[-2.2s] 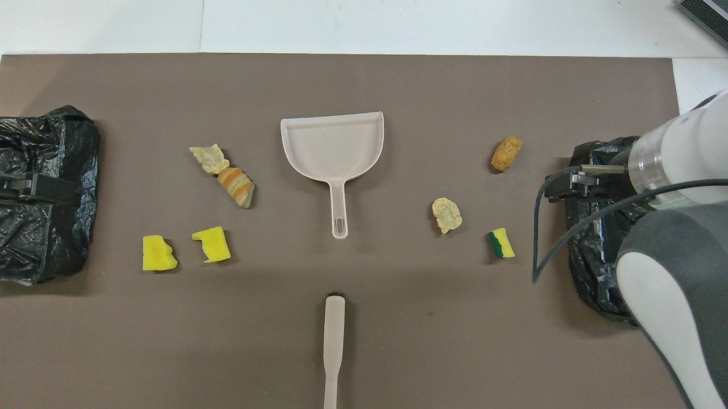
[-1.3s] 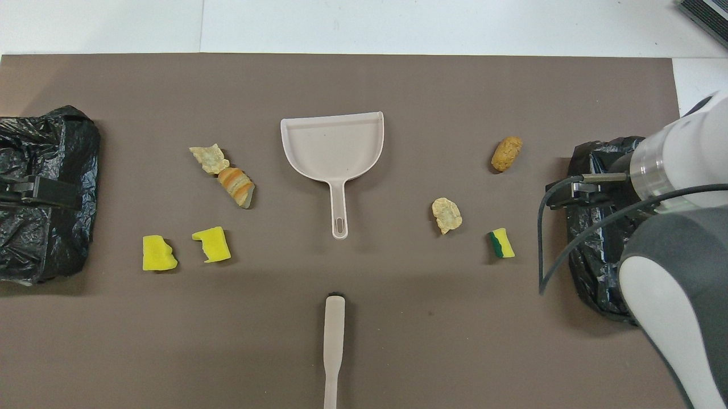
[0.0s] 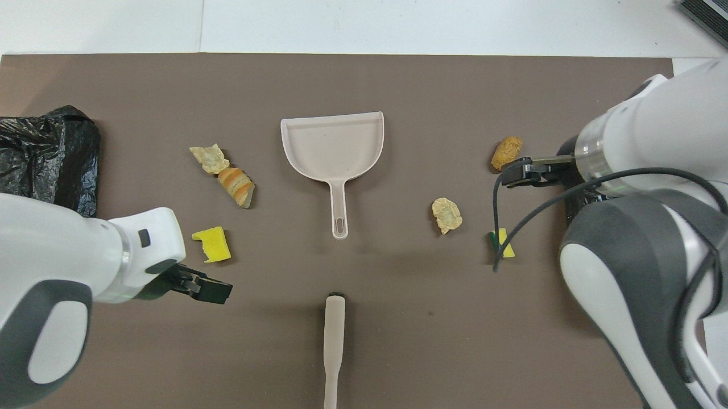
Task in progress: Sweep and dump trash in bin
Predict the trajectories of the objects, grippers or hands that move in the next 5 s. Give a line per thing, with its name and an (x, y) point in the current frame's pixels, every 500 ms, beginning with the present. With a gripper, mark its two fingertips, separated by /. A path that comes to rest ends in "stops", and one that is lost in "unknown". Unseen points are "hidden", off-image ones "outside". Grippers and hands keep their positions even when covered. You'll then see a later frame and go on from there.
beige dustpan: (333, 159) (333, 159) (333, 159) (333, 159) (333, 159) (339, 149) (348, 137) (355, 138) (358, 161) (364, 166) (361, 181)
beige hand brush: (332, 361) (332, 361) (332, 361) (332, 361) (329, 358) (289, 336) (220, 305) (143, 285) (144, 301) (203, 283) (218, 249)
yellow sponge piece: hidden (158, 253) (158, 253) (158, 253) (158, 253) (158, 253) (158, 253) (158, 253) (162, 251) (187, 232) (211, 207)
yellow sponge piece: (213, 244) (213, 244) (213, 244) (213, 244) (213, 244) (213, 244) (213, 244) (213, 244) (213, 244) (221, 239) (239, 218)
robot's left gripper: (224, 288)/(181, 270) (306, 338)/(263, 319) (347, 400)/(305, 384) (349, 408)/(314, 398) (335, 394)/(323, 391) (303, 377)/(290, 376) (231, 330)/(217, 334) (157, 303)/(144, 311) (167, 323)/(156, 331) (240, 284)/(232, 295) (267, 238)/(260, 249)
robot's right gripper: (571, 182)/(513, 182) (466, 176)/(415, 177) (381, 182)/(336, 182) (356, 191)/(315, 193) (355, 203)/(324, 205) (349, 199)/(335, 200) (373, 175)/(358, 178) (402, 164)/(393, 175) (415, 159)/(414, 173) (418, 152)/(420, 165) (410, 158)/(415, 171)

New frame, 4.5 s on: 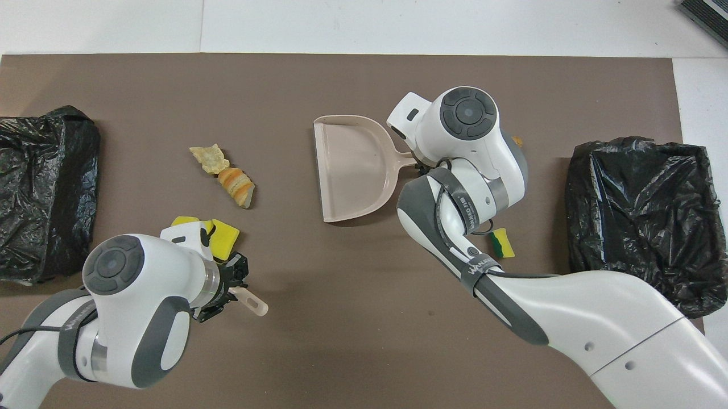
beige dustpan: (364, 167) (360, 183) (362, 188) (366, 182) (365, 181) (363, 185) (360, 193) stops
beige hand brush: (207, 281) (219, 246) (201, 216) (177, 201) (197, 198) (240, 201) (213, 207) (223, 206) (292, 221) (298, 213) (259, 190)
yellow sponge piece: (190, 231) (213, 205) (213, 187) (200, 183) (217, 183) (257, 184) (253, 184) (255, 182) (298, 156) (315, 154) (316, 155)
yellow sponge piece: (223, 239) (241, 216) (249, 206) (248, 208) (248, 208) (265, 215) (266, 217) (266, 216) hidden hidden hidden
striped croissant piece: (237, 186) (243, 178) (246, 174) (246, 174) (255, 175) (291, 178) (293, 178) (293, 178) (327, 170) (341, 168) (344, 168)
pale pastry scrap: (209, 158) (209, 158) (210, 156) (212, 153) (226, 152) (266, 153) (268, 153) (267, 152) (281, 144) stops
robot's left gripper: (244, 281)/(237, 292) (267, 238)/(260, 249) (224, 232)/(214, 240) (181, 226)/(169, 230) (195, 222)/(183, 224) (252, 231)/(240, 232) (218, 228)/(206, 232) (232, 231)/(221, 234) (299, 248)/(287, 249) (317, 245)/(305, 246) (245, 216)/(233, 218)
robot's right gripper: (418, 152)/(420, 165) (409, 159)/(414, 171) (414, 163)/(417, 177) (421, 163)/(422, 177) (420, 167)/(420, 182) (417, 171)/(417, 185) (415, 182)/(416, 196) stops

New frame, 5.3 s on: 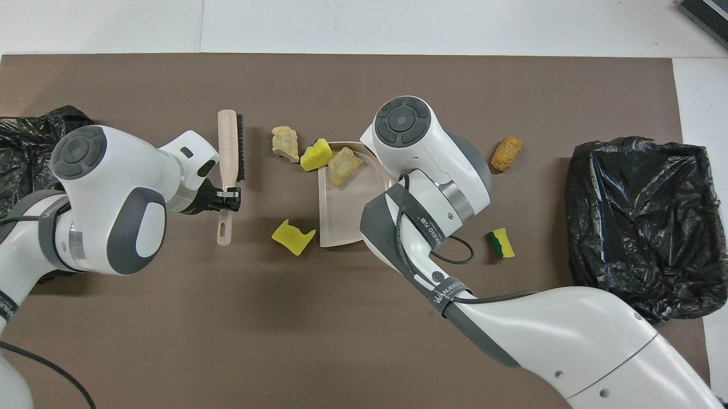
beige dustpan: (362, 193) (362, 193) (362, 193) (364, 193) (365, 193) (367, 190) (371, 188) (394, 174) (453, 171) (551, 200) (658, 238)
beige hand brush: (229, 174) (285, 201) (317, 231) (280, 259) (299, 264) (339, 250) (312, 221) (262, 209) (285, 257) (321, 309) (328, 322)
yellow sponge piece: (316, 155) (332, 166) (363, 202) (366, 203) (367, 203) (371, 202) (374, 200) (396, 186) (456, 187) (551, 218) (663, 258)
yellow sponge piece: (293, 237) (297, 240) hidden (298, 239) (311, 236) (354, 226) (357, 224) (375, 208) (427, 209) (516, 239) (626, 277)
striped croissant piece: (345, 167) (355, 168) (380, 184) (382, 183) (383, 183) (386, 181) (390, 179) (413, 167) (476, 168) (573, 197) (683, 235)
pale pastry scrap: (286, 143) (315, 164) (350, 192) (351, 194) (352, 194) (357, 192) (359, 190) (381, 175) (438, 172) (529, 199) (639, 238)
robot's left gripper: (236, 204)/(224, 205) (286, 230)/(275, 229) (319, 261)/(307, 260) (300, 274)/(288, 281) (313, 287)/(302, 294) (363, 275)/(351, 280) (338, 243)/(327, 249) (279, 235)/(267, 239) (300, 289)/(288, 292) (337, 339)/(324, 341) (341, 347)/(325, 350)
robot's right gripper: (418, 179)/(418, 192) (418, 179)/(418, 192) (418, 178)/(418, 192) (419, 174)/(421, 188) (419, 173)/(422, 186) (423, 171)/(426, 184) (426, 170)/(428, 183) (452, 158)/(454, 172) (520, 160)/(520, 176) (631, 199)/(630, 216) outside

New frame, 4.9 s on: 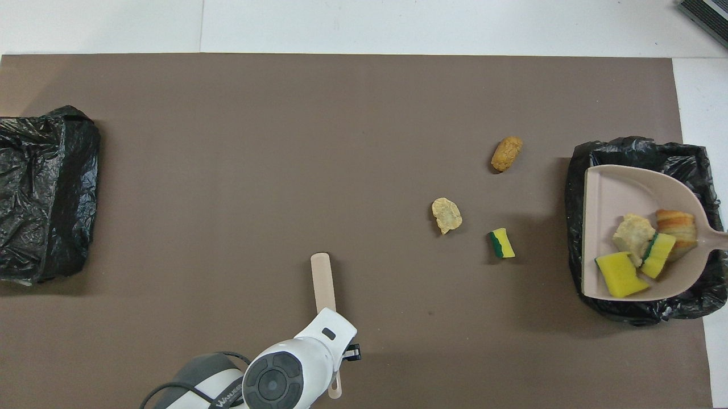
beige dustpan: (653, 235) (684, 248) (707, 250) (705, 256) (700, 245) (709, 237) (707, 219) (637, 190) (539, 156) (452, 139) (364, 140)
yellow sponge piece: (657, 254) (691, 268) (709, 272) (680, 277) (630, 260) (626, 254) (626, 254) (626, 254) (626, 254) hidden (626, 254)
yellow sponge piece: (620, 274) (656, 287) (672, 287) (627, 283) (626, 281) (631, 282) (631, 282) (631, 282) hidden (631, 282) (631, 282)
striped croissant piece: (677, 232) (710, 244) (725, 244) (704, 258) (619, 237) (620, 235) (620, 235) hidden hidden hidden (620, 235)
pale pastry scrap: (634, 235) (667, 248) (688, 251) (667, 256) (653, 249) (634, 239) (634, 239) hidden hidden hidden (634, 239)
robot's left gripper: (341, 349)/(327, 351) (327, 298)/(286, 309) (272, 235)/(229, 242) (219, 190)/(172, 193) (154, 184)/(100, 180) (133, 181)/(77, 179) (120, 176)/(64, 175) (123, 171)/(66, 169) (101, 170)/(39, 170) (99, 185)/(34, 186) (92, 185)/(27, 187)
robot's right gripper: outside outside outside outside outside outside outside outside/(722, 241) (586, 216)/(569, 223) (473, 194)/(457, 196) (365, 194)/(350, 194)

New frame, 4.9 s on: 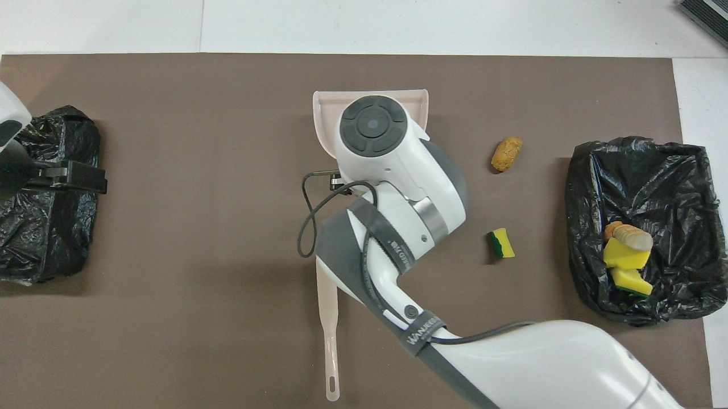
beige dustpan: (371, 137) (332, 155) (326, 165) (322, 172) stops
beige hand brush: (329, 324) (329, 324) (329, 324) (329, 324) (329, 324) (329, 324) (329, 324) (329, 324) (329, 324) (329, 322) (377, 307)
robot's left gripper: (98, 185)/(34, 186) (78, 184)/(13, 188) (79, 184)/(14, 188) (79, 184)/(14, 188) (78, 184)/(13, 188) (78, 184)/(13, 188) (78, 184)/(13, 188) (80, 184)/(15, 188) (111, 184)/(50, 185) (193, 177)/(141, 172) (265, 175)/(219, 168)
robot's right gripper: (377, 193)/(362, 193) (337, 207)/(323, 207) (328, 219)/(314, 219) (333, 220)/(311, 219) (328, 225)/(288, 220) (330, 321)/(281, 321) (360, 363)/(315, 363) (360, 368)/(316, 369) (355, 373)/(318, 376) (340, 372)/(328, 373) (380, 365)/(366, 364)

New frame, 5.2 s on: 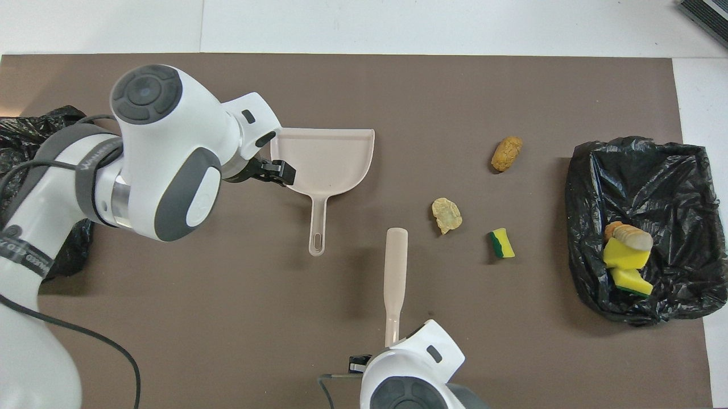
beige dustpan: (322, 172) (322, 172) (322, 172) (324, 172) (321, 166) (290, 145) (268, 141) (274, 167) (292, 195) (311, 219) (340, 229)
beige hand brush: (394, 302) (451, 290) (519, 274) (536, 272) (506, 265) (486, 245) (489, 198) (524, 146) (535, 145) (523, 166) (486, 202)
yellow-green sponge piece: (502, 243) (502, 243) (502, 243) (500, 243) (490, 240) (483, 238) (485, 237) (485, 237) (485, 237) (485, 237) hidden
brown nugget: (506, 153) (506, 153) (506, 153) (506, 153) (506, 153) (506, 153) (506, 153) (506, 153) (499, 161) (487, 172) (453, 200)
pale ridged chip: (447, 215) (447, 215) (447, 215) (447, 215) (447, 215) (447, 215) (447, 215) (447, 215) (447, 215) (447, 215) (435, 227)
robot's left gripper: (285, 180)/(240, 173) (332, 209)/(290, 201) (340, 232)/(307, 226) (335, 229)/(311, 227) (326, 223)/(311, 223) (278, 192)/(263, 189) (232, 193)/(219, 185) (214, 202)/(206, 189) (226, 224)/(222, 209) (242, 243)/(239, 228) (278, 255)/(274, 240)
robot's right gripper: (399, 362)/(384, 360) (452, 345)/(438, 341) (522, 325)/(507, 321) (546, 328)/(532, 325) (509, 318)/(496, 316) (477, 305)/(464, 303) (509, 250)/(495, 252) (564, 173)/(552, 180) (595, 156)/(585, 165) (565, 190)/(555, 197) (508, 246)/(496, 250)

